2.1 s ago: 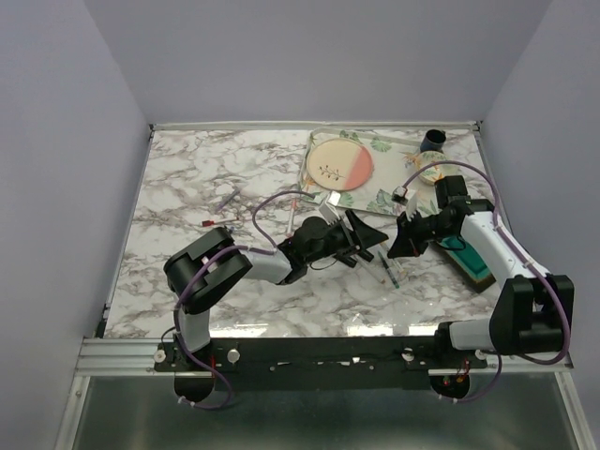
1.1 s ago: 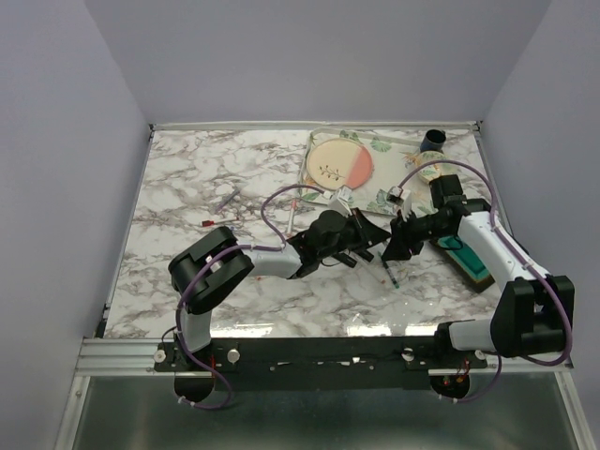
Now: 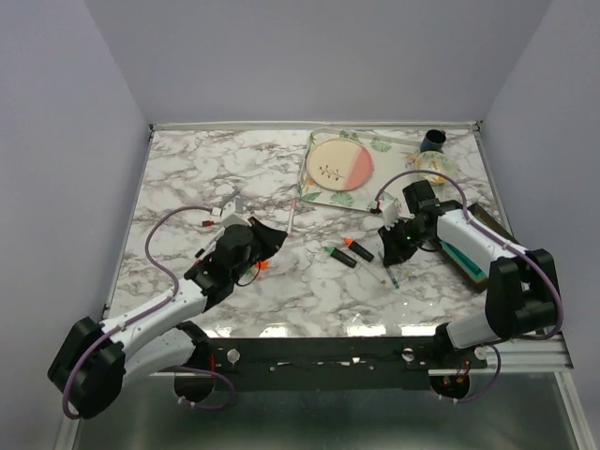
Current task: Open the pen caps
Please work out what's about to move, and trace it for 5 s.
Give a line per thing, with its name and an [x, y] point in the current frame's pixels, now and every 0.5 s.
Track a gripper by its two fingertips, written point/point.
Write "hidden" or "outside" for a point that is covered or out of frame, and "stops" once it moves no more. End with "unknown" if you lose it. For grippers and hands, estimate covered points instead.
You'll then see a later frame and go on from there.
white pen with peach tip: [387, 260] [392, 266] [397, 269] stops
pink and white pen: [292, 217] [292, 217] [292, 217] [292, 217] [292, 217] [291, 218] [299, 225] [345, 232] [375, 225] [372, 231] [369, 235]
robot's left gripper: [283, 232]/[285, 231] [261, 273]/[263, 273] [257, 276]/[264, 274] [256, 258]/[276, 254] [290, 205]/[303, 204] [288, 220]/[295, 220] [291, 241]/[291, 241] [353, 237]/[353, 237] [376, 226]/[377, 226] [367, 224]/[378, 222] [357, 215]/[365, 213]
robot's right gripper: [386, 263]/[387, 261] [384, 268]/[388, 265] [383, 267]/[389, 262] [382, 261]/[387, 255] [382, 256]/[387, 249] [382, 255]/[387, 248] [378, 255]/[382, 246] [364, 264]/[369, 246] [363, 247]/[371, 237] [369, 243]/[369, 243] [368, 255]/[368, 254]

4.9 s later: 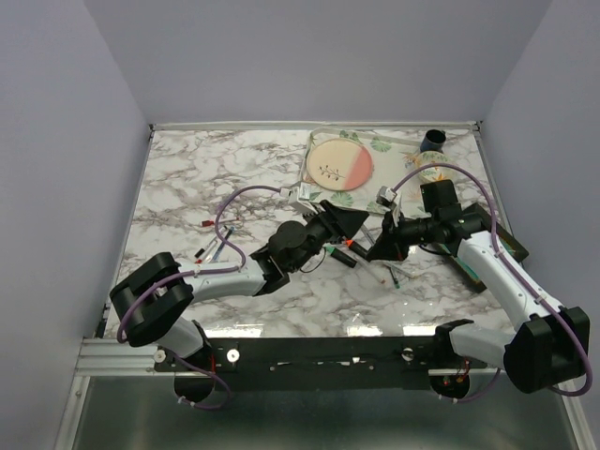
pink and white pen: [369, 235] [369, 235] [370, 241] [371, 248] [380, 256] [380, 263] stops
robot's left gripper: [356, 214]/[367, 212] [364, 216]/[364, 216] [370, 225]/[370, 225] [333, 199]/[333, 199] [279, 205]/[279, 205] [267, 247]/[267, 247] [270, 257]/[270, 257] [269, 260]/[270, 260] [262, 257]/[274, 257] [238, 233]/[259, 228] [218, 240]/[234, 235]
robot's right gripper: [368, 254]/[368, 253] [367, 258]/[368, 253] [365, 259]/[369, 249] [363, 252]/[363, 252] [375, 255]/[376, 255] [382, 263]/[385, 260] [381, 265]/[385, 261] [379, 263]/[384, 257] stops

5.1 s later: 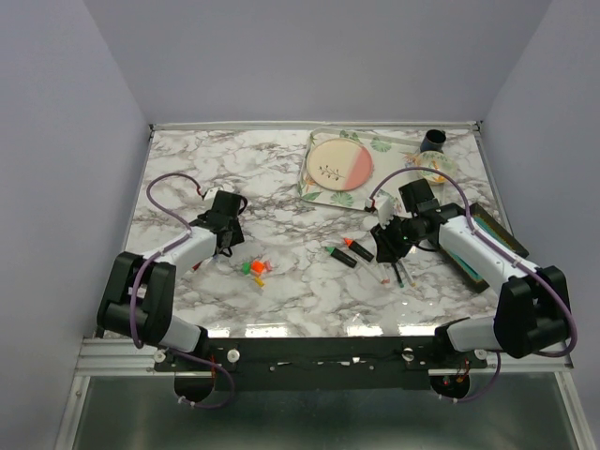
blue pen: [223, 244] [224, 244] [231, 244] [242, 238] [297, 237] [352, 281] [356, 297] [358, 290] [352, 264] [353, 255] [355, 248]
robot's left gripper: [218, 241]/[233, 237] [223, 242]/[231, 240] [232, 239]/[232, 239] [241, 226]/[241, 226] [302, 232]/[302, 232] [357, 280]/[357, 280] [364, 292]/[364, 292] [353, 274]/[364, 280] [314, 243]/[335, 249] [326, 238]/[339, 234] [331, 233]/[334, 232]
robot's right gripper: [377, 260]/[382, 254] [377, 260]/[382, 254] [377, 260]/[382, 253] [374, 261]/[378, 254] [371, 284]/[371, 268] [371, 299]/[366, 273] [366, 297]/[363, 287] [363, 290]/[363, 290] [362, 267]/[362, 267] [360, 258]/[360, 258] [360, 253]/[360, 253]

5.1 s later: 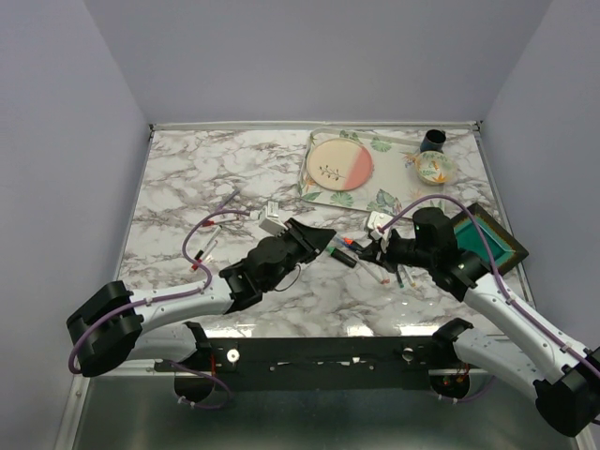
blue pen: [355, 247] [355, 247] [357, 249] [375, 245] [387, 255] [388, 261] stops
robot's left gripper: [331, 232]/[333, 230] [338, 227]/[338, 227] [263, 202]/[263, 202] [264, 233]/[264, 233] [258, 248]/[258, 248] [256, 248]/[256, 248] [256, 252]/[256, 252] [256, 249]/[259, 249] [251, 241]/[264, 239] [220, 199]/[239, 181] [225, 205]/[235, 188]
robot's right gripper: [360, 253]/[360, 253] [361, 252]/[361, 252] [362, 254]/[362, 254] [382, 250]/[382, 250] [396, 261]/[396, 261] [394, 267]/[397, 263] [388, 265]/[395, 257] stops

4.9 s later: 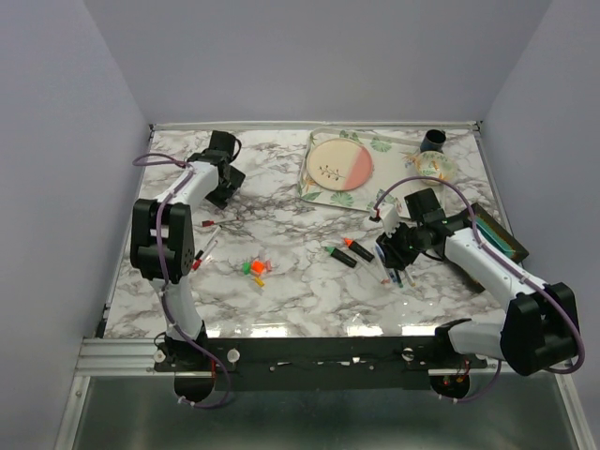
purple and grey pen: [226, 202] [225, 200] [223, 193] [224, 192] [264, 201] [326, 214] [363, 222] [369, 220] [369, 225] [369, 227] [363, 241]
robot's left gripper: [225, 203]/[236, 186] [222, 206]/[231, 187] [217, 197]/[222, 187] [221, 190]/[221, 190] [252, 180]/[252, 180] [334, 210]/[334, 210] [365, 225]/[365, 225] [373, 224]/[373, 224] [364, 210]/[374, 211] [368, 207]/[368, 207] [272, 173]/[272, 173]
robot's right gripper: [386, 265]/[393, 256] [386, 265]/[392, 256] [385, 265]/[392, 256] [386, 263]/[392, 254] [381, 258]/[387, 246] [363, 261]/[372, 238] [361, 241]/[373, 230] [365, 236]/[367, 235] [366, 239]/[366, 239] [367, 241]/[367, 241] [366, 254]/[366, 254]

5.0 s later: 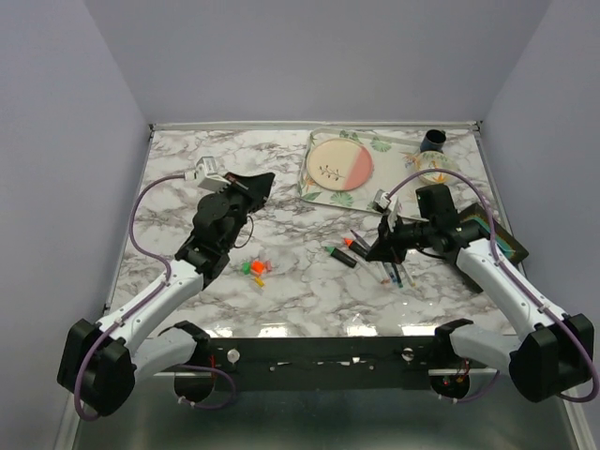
purple and grey pen: [363, 242] [385, 241] [392, 253] [396, 257] [399, 262] [402, 267] stops
robot's left gripper: [271, 174]/[271, 174] [256, 227]/[256, 227] [249, 253]/[249, 253] [254, 259]/[254, 259] [271, 262]/[271, 262] [279, 277]/[279, 277] [270, 280]/[274, 280] [262, 272]/[276, 274] [216, 227]/[235, 217] [209, 225]/[221, 211] [211, 222]/[217, 213]
robot's right gripper: [367, 254]/[367, 254] [392, 254]/[392, 254] [399, 266]/[399, 266] [400, 274]/[404, 271] [399, 273]/[405, 268] [397, 267]/[404, 261] [396, 265]/[403, 259] stops

